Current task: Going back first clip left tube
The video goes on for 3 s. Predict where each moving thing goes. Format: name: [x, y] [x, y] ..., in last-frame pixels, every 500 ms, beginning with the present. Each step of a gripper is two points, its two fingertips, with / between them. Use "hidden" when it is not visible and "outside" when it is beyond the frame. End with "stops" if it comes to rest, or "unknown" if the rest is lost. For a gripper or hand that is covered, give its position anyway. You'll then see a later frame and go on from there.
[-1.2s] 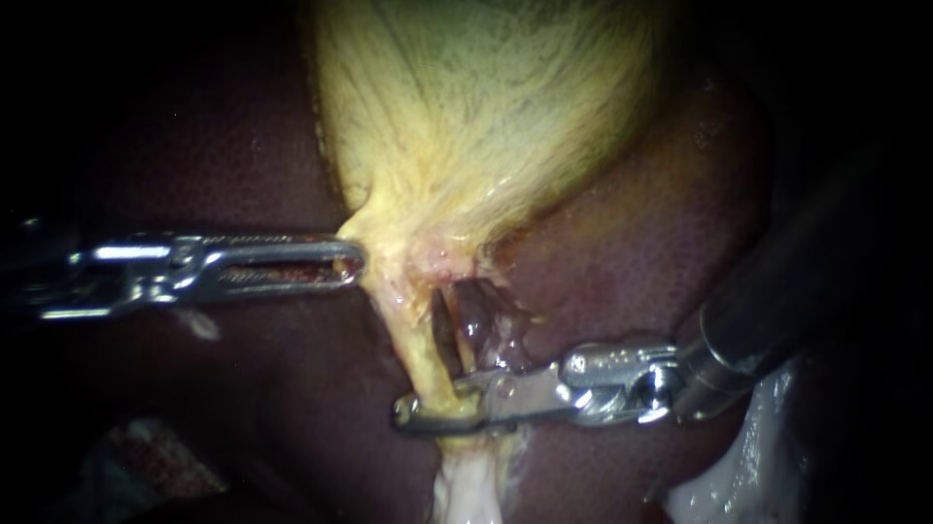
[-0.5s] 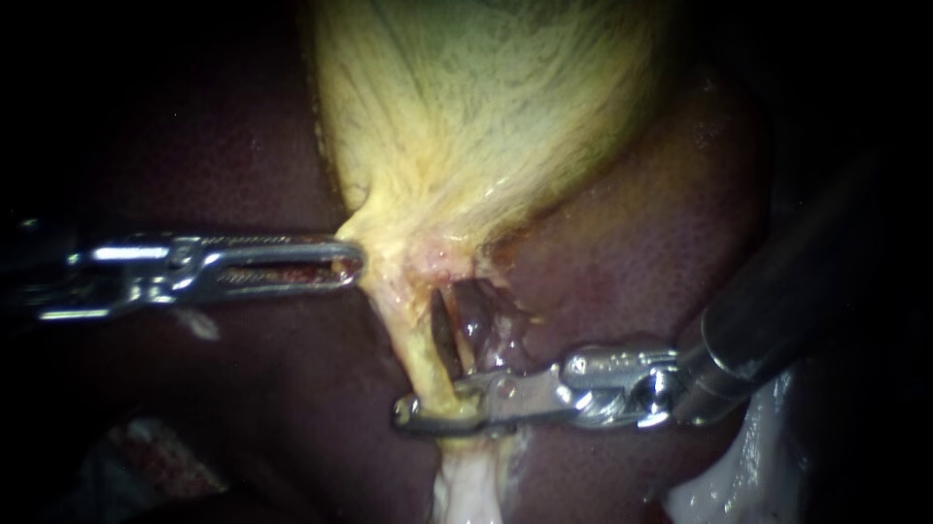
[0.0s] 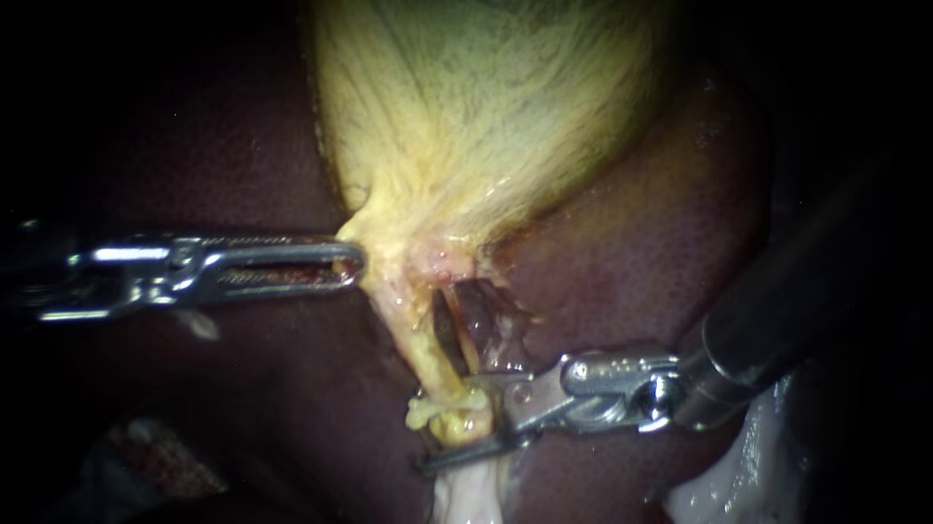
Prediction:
thick yellowish duct: [426, 357] [424, 357] [423, 357] [426, 357] [439, 358] [445, 359] [449, 360]
left gripper: [362, 253]/[359, 272] [362, 254]/[359, 273] [363, 255]/[360, 274] [366, 255]/[364, 274] [393, 254]/[390, 270] [414, 255]/[411, 271] [429, 258]/[426, 272]
right gripper: [420, 393]/[424, 466] [467, 365]/[468, 444] [514, 337]/[512, 422] [586, 289]/[586, 385] [602, 276]/[601, 377] [598, 280]/[598, 382] [595, 285]/[596, 387]

